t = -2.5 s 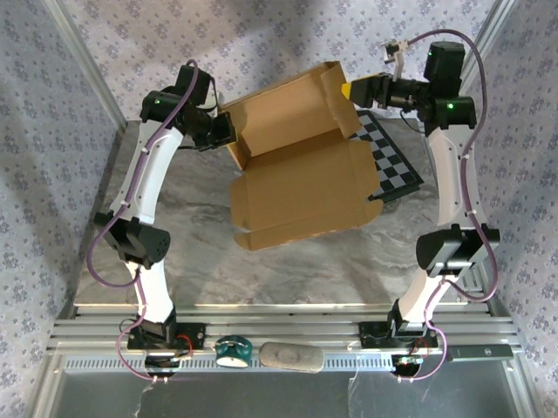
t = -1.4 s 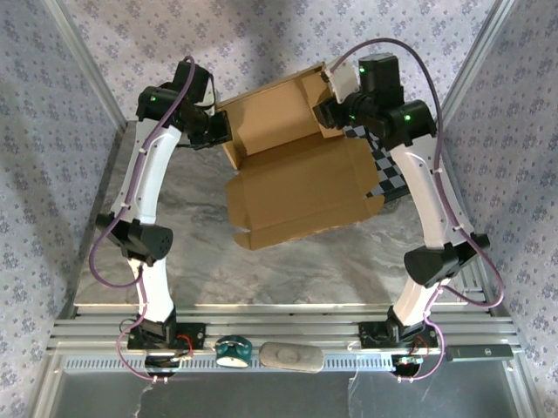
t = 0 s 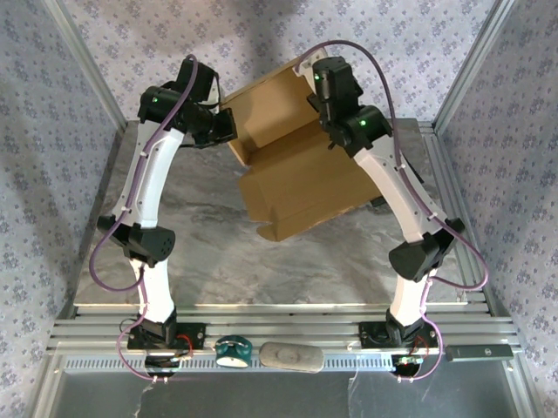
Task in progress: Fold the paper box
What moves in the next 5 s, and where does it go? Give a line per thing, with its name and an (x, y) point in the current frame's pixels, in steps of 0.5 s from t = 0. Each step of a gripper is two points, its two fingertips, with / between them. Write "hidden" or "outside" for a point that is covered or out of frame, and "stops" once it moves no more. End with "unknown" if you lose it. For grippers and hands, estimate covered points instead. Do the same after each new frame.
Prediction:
brown cardboard box: (303, 146) (306, 145) (310, 143) (312, 143) (312, 145) (313, 151) (316, 152) (312, 158) (313, 159) (312, 157) (310, 155)
robot's right gripper: (334, 78)/(335, 78) (334, 78)/(334, 78) (340, 76)/(345, 73) (340, 69)/(352, 62) (341, 65)/(342, 65) (338, 70)/(356, 60) (344, 68)/(345, 68) (338, 85)/(360, 73) (350, 99)/(369, 90) (352, 90)/(353, 90) (338, 88)/(368, 74)

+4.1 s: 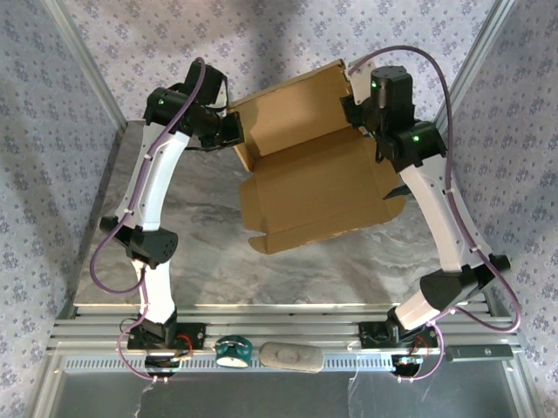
brown cardboard box: (313, 159) (311, 156) (310, 154) (293, 147) (277, 145) (264, 171) (262, 179) (263, 181) (265, 179) (285, 174) (301, 181)
robot's left gripper: (238, 141)/(239, 141) (239, 140)/(240, 139) (234, 142)/(236, 141) (229, 144)/(230, 143) (219, 167)/(220, 166) (216, 209)/(216, 208) (220, 222)/(220, 221) (222, 223)/(222, 222) (229, 224)/(230, 222) (236, 211)/(243, 193) (223, 168)/(231, 157)
robot's right gripper: (350, 96)/(365, 90) (353, 89)/(354, 89) (338, 80)/(372, 68) (380, 92)/(411, 99) (353, 142)/(377, 152) (335, 151)/(361, 156) (323, 172)/(347, 182) (306, 175)/(325, 183) (303, 174)/(305, 175) (328, 163)/(328, 163) (334, 158)/(334, 158)

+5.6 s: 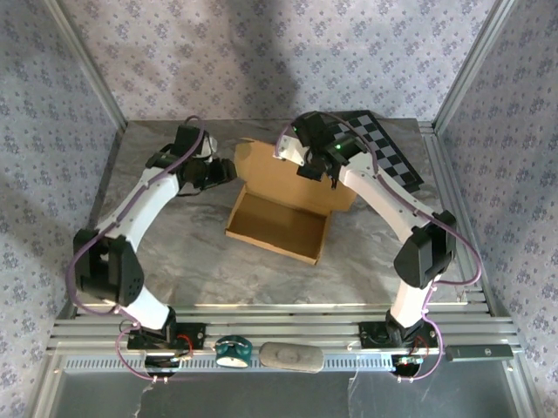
brown cardboard box: (287, 200) (285, 197) (286, 196) (287, 194) (286, 190) (285, 186) (285, 186) (283, 185) (278, 184) (278, 186) (277, 194)
robot's left gripper: (219, 180)/(233, 175) (214, 155)/(231, 162) (233, 158)/(246, 167) (243, 165)/(243, 165) (239, 167)/(239, 167) (238, 163)/(238, 163) (237, 163)/(238, 163) (237, 162)/(237, 162) (233, 161)/(233, 161) (233, 165)/(233, 165) (228, 171)/(228, 171)
robot's right gripper: (309, 159)/(309, 159) (303, 155)/(303, 155) (303, 155)/(303, 155) (302, 155)/(302, 155) (290, 151)/(305, 133) (352, 167)/(373, 163) (349, 167)/(366, 163) (331, 170)/(343, 165) (330, 165)/(330, 165) (327, 177)/(327, 177) (321, 173)/(321, 173)

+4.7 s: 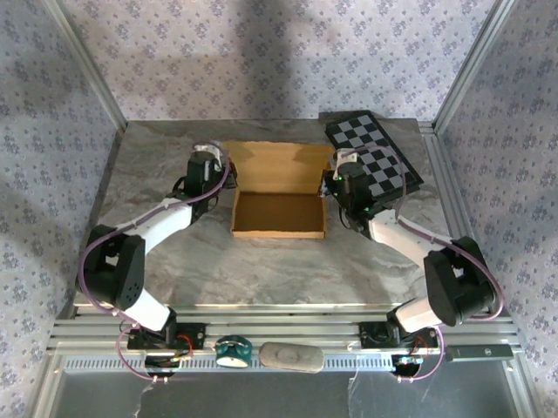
brown cardboard box: (279, 187) (276, 198) (272, 207) (270, 204) (268, 193) (268, 182) (271, 192) (272, 189) (272, 188) (271, 192) (271, 194)
robot's left gripper: (232, 167)/(232, 167) (228, 178)/(228, 177) (226, 185)/(226, 185) (223, 189)/(223, 189) (222, 184)/(222, 184) (219, 176)/(219, 176) (221, 174)/(221, 174) (222, 172)/(222, 172) stops
robot's right gripper: (326, 171)/(326, 171) (324, 182)/(324, 182) (322, 188)/(322, 188) (319, 188)/(321, 189) (309, 172)/(324, 175) (349, 144)/(366, 159) (339, 125)/(351, 142) (322, 142)/(334, 159) (326, 134)/(337, 149) (314, 153)/(326, 168) (318, 158)/(328, 176)

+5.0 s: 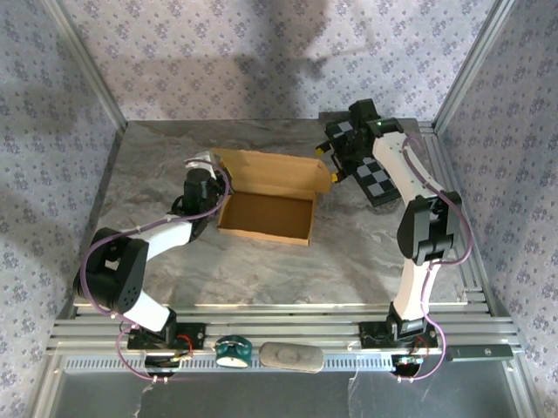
brown cardboard box: (271, 194) (273, 184) (275, 174) (275, 165) (271, 157) (266, 150) (265, 148) (263, 146) (262, 146) (262, 146) (261, 161)
robot's left gripper: (225, 170)/(225, 170) (230, 171)/(230, 171) (226, 170)/(227, 170) (226, 169)/(226, 169) (224, 167)/(224, 167) (221, 164)/(221, 164) (224, 162)/(224, 162) (225, 160)/(225, 160) (225, 160)/(225, 160) (224, 160)/(224, 159) (212, 159)/(212, 159)
robot's right gripper: (318, 158)/(328, 176) (304, 169)/(312, 188) (335, 167)/(343, 186) (345, 158)/(352, 178) (330, 130)/(344, 136) (320, 134)/(336, 119) (309, 121)/(323, 112) (308, 144)/(320, 148) (310, 153)/(317, 157) (310, 167)/(310, 167) (289, 202)/(289, 202)

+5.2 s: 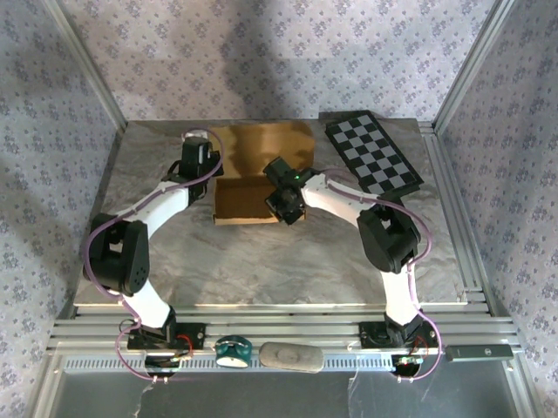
brown cardboard box: (262, 171) (266, 174) (270, 176) (271, 175) (271, 174) (266, 171) (263, 168) (263, 169) (263, 176) (261, 185) (261, 189)
robot's left gripper: (211, 158)/(211, 158) (216, 164)/(216, 164) (219, 164)/(219, 164) (221, 164)/(221, 164) (221, 163)/(222, 163) (222, 159)/(222, 159) (217, 152)/(218, 152) (219, 159)/(219, 159) (219, 168)/(221, 167) (214, 186)/(227, 179) (209, 208)/(221, 196)
robot's right gripper: (277, 216)/(277, 216) (259, 219)/(269, 227) (281, 188)/(295, 187) (329, 181)/(346, 169) (316, 155)/(330, 141) (311, 148)/(311, 148) (304, 139)/(304, 139) (304, 151)/(304, 151) (306, 161)/(306, 161) (305, 166)/(305, 166) (305, 169)/(305, 169)

